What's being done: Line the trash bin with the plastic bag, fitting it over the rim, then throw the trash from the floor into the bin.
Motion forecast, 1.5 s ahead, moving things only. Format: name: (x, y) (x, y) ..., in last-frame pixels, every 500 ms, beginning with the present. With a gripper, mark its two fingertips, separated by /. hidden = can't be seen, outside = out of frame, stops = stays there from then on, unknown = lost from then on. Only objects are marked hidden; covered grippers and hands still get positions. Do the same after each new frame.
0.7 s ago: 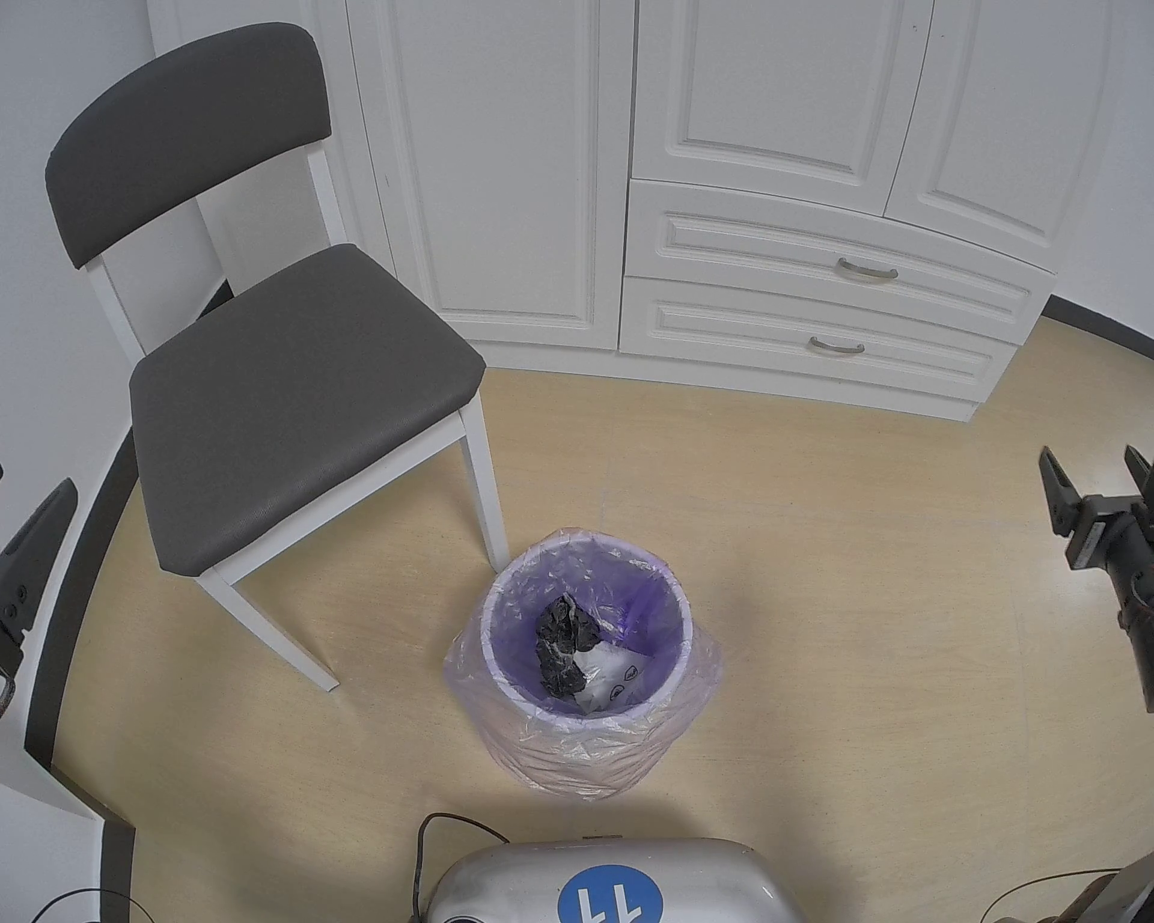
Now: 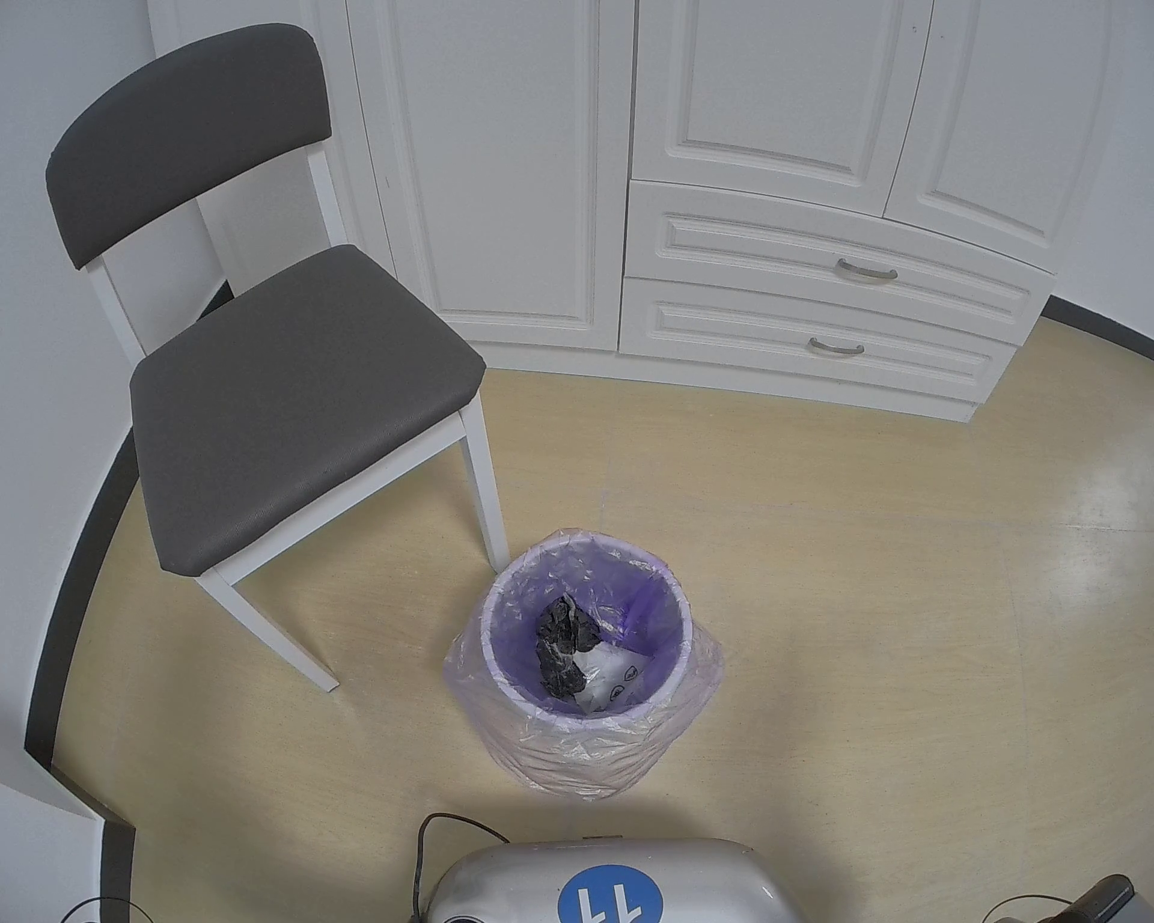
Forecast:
robot's left gripper: outside outside/(1, 688) (9, 747)/(82, 771) (53, 776)/(135, 817)
robot's right gripper: outside outside outside (1094, 765)/(1151, 730)

